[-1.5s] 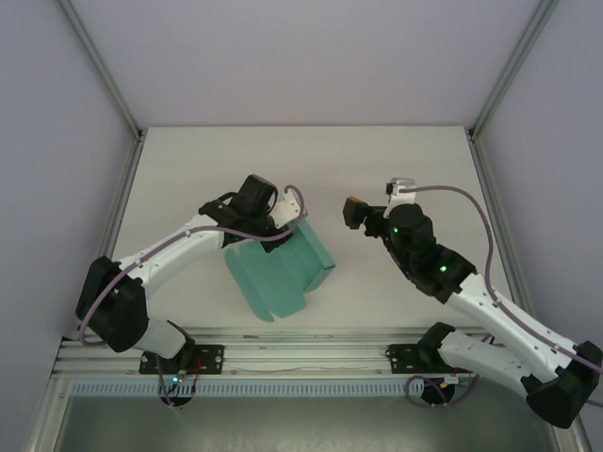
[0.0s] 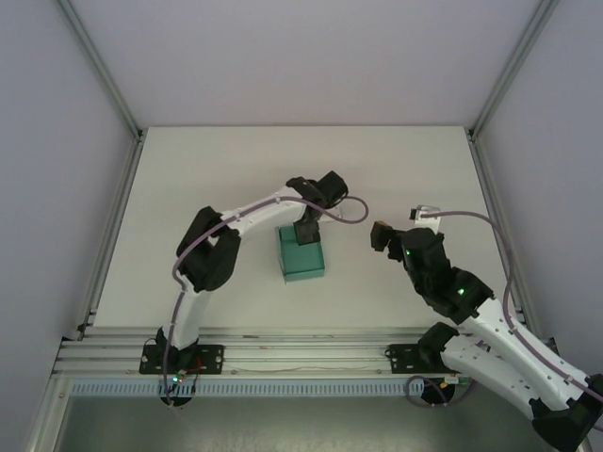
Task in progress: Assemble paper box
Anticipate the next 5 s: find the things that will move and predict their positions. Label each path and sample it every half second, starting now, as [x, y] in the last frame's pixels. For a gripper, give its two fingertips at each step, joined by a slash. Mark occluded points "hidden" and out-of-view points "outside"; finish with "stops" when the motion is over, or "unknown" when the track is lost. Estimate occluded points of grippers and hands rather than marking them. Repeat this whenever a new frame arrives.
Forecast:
teal paper box: [300, 250] [299, 249] [299, 248] [294, 244] [284, 235] [273, 226] [281, 220] [288, 213] [308, 214] [313, 215] [313, 216]
robot's left gripper: [301, 201]/[307, 233] [284, 156]/[310, 182] [203, 197]/[237, 193] [203, 225]/[235, 217] [205, 225]/[236, 217] [198, 223]/[230, 215] [194, 222]/[226, 213] [197, 221]/[229, 212] [198, 220]/[229, 211] [210, 220]/[241, 214] [247, 187]/[275, 197]
robot's right gripper: [375, 227]/[413, 225] [354, 234]/[388, 220] [301, 222]/[307, 202] [294, 231]/[294, 220] [292, 226]/[292, 225] [297, 223]/[297, 221] [304, 222]/[306, 218] [311, 219]/[311, 218] [328, 229]/[331, 227] [329, 231]/[346, 226] [324, 204]/[352, 185]

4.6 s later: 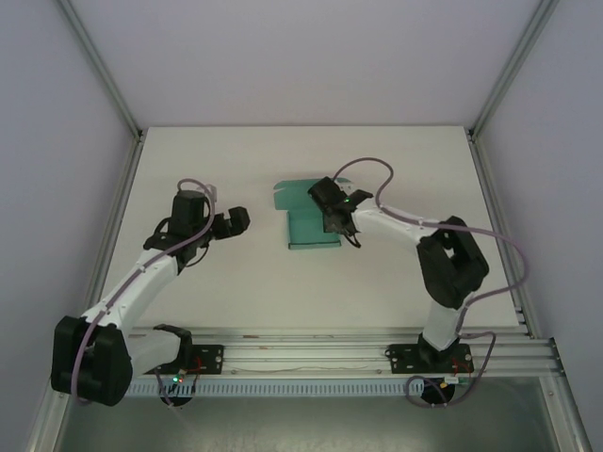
teal paper box: [313, 216] [313, 216] [313, 215] [311, 210] [309, 205] [308, 202] [307, 207] [306, 212] [305, 215] [303, 219] [303, 221]
robot's left gripper: [215, 218]/[245, 214] [256, 180]/[281, 194] [279, 193]/[287, 203] [282, 191]/[284, 193] [287, 181]/[290, 182] [289, 181]/[293, 181] [290, 193]/[294, 193] [284, 206]/[295, 206] [262, 195]/[292, 196] [264, 191]/[288, 184] [278, 211]/[292, 206]
robot's right gripper: [329, 224]/[349, 219] [324, 199]/[348, 176] [334, 195]/[339, 186] [336, 195]/[336, 194] [331, 195]/[332, 195] [327, 193]/[328, 192] [328, 200]/[329, 200] [325, 207]/[326, 206] [327, 210]/[328, 210] [323, 214]/[324, 214] [322, 228]/[325, 226]

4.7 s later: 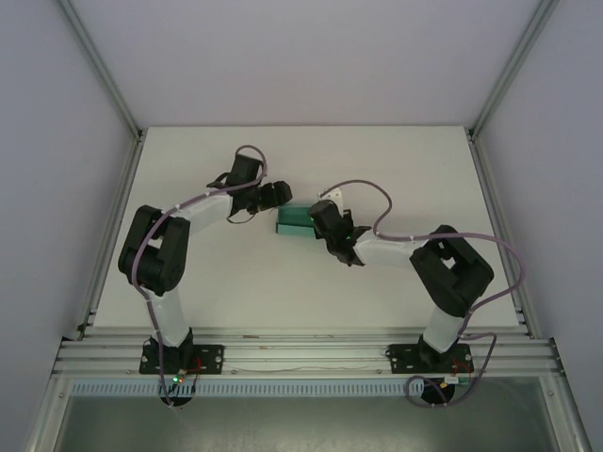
teal paper box: [301, 220] [304, 222] [305, 225] [305, 228] [299, 230] [302, 227] [307, 221] [318, 218] [323, 218] [325, 216] [324, 213]
robot's left gripper: [270, 200]/[290, 194] [281, 212]/[293, 208] [280, 217]/[291, 213] [279, 218]/[286, 216] [276, 219]/[279, 217] [276, 220]/[278, 218] [267, 200]/[283, 197] [290, 197]/[310, 230] [301, 202]/[311, 239] [304, 205]/[310, 226] [307, 208]/[311, 223]
robot's right gripper: [323, 214]/[324, 214] [319, 233]/[327, 229] [315, 246]/[345, 235] [321, 216]/[351, 215] [308, 218]/[330, 222] [299, 214]/[307, 218] [308, 210]/[316, 214] [326, 205]/[331, 216] [325, 206]/[330, 219] [328, 205]/[333, 218] [328, 200]/[336, 221]

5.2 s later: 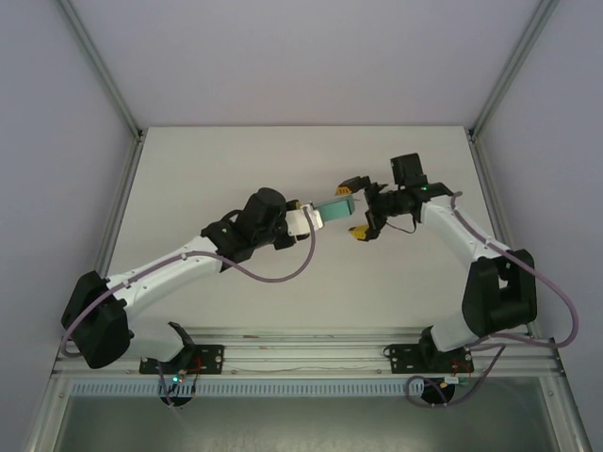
teal paper box: [323, 212] [317, 230] [313, 244] [316, 243] [316, 242] [317, 240] [318, 240] [319, 240] [319, 243] [315, 246] [315, 245]
robot's left gripper: [304, 208]/[308, 224] [294, 231]/[295, 246] [299, 239]/[299, 252] [302, 238]/[303, 250] [302, 238]/[303, 250] [305, 235]/[306, 247] [305, 235]/[307, 247] [307, 235]/[308, 247] [305, 232]/[308, 249] [294, 212]/[307, 243] [279, 229]/[288, 241]
robot's right gripper: [334, 196]/[347, 225] [379, 175]/[409, 179] [342, 226]/[361, 201] [340, 233]/[349, 217] [340, 223]/[340, 223] [340, 222]/[341, 222] [341, 222]/[341, 222] [342, 224]/[343, 224] [342, 228]/[342, 228] [337, 232]/[337, 232] [336, 232]/[336, 232]

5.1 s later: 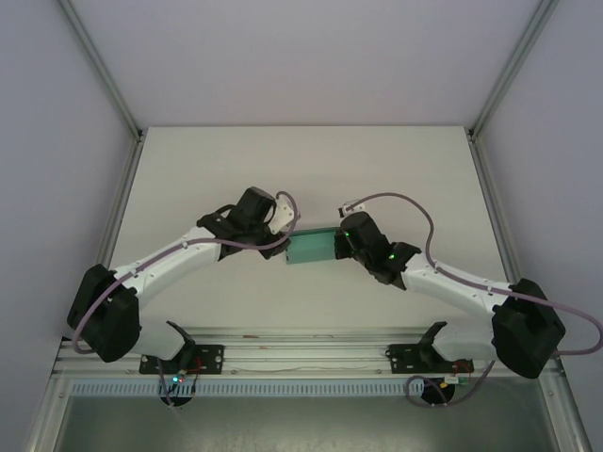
robot's left gripper: [280, 230]/[287, 239] [286, 233]/[286, 233] [288, 234]/[288, 234] [292, 233]/[292, 233] [294, 238]/[294, 238] [295, 238]/[295, 238] [297, 238]/[297, 238] [284, 243]/[306, 255] [274, 231]/[303, 238] [293, 240]/[299, 241] [296, 239]/[298, 239]
robot's right gripper: [336, 232]/[336, 232] [336, 233]/[337, 233] [336, 235]/[336, 235] [339, 236]/[339, 236] [340, 239]/[340, 239] [329, 244]/[346, 238] [337, 232]/[350, 230] [336, 234]/[344, 233] [338, 233]/[344, 233] [339, 233]/[344, 233] [345, 236]/[345, 236]

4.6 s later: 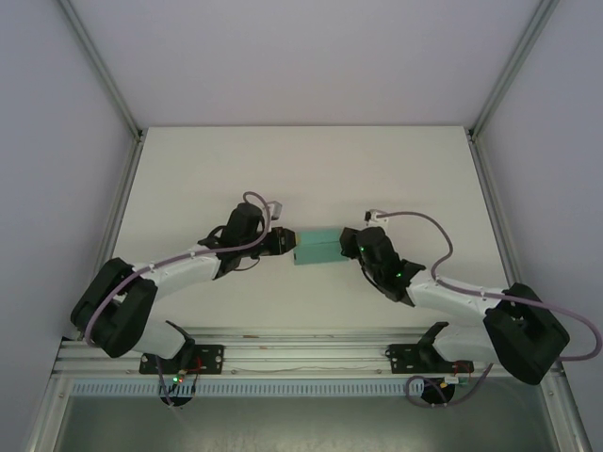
teal paper box: [321, 246] [322, 246] [321, 246] [320, 247] [319, 248] [319, 248] [319, 239] [318, 234] stops
robot's left gripper: [295, 239]/[298, 239] [296, 239]/[297, 239] [297, 237]/[298, 237] [280, 221]/[307, 226] [260, 207]/[292, 212] [218, 219]/[254, 220] [214, 224]/[250, 223] [214, 224]/[250, 224] [213, 224]/[249, 224] [185, 211]/[220, 201] [163, 224]/[196, 214]
robot's right gripper: [340, 234]/[345, 234] [345, 237]/[346, 237] [346, 236]/[346, 236] [339, 231]/[351, 227] [317, 243]/[341, 217] [318, 253]/[318, 221] [320, 247]/[319, 228] [317, 236]/[313, 212] [316, 261]/[312, 228] [342, 215]/[369, 188] [405, 221]/[440, 223]

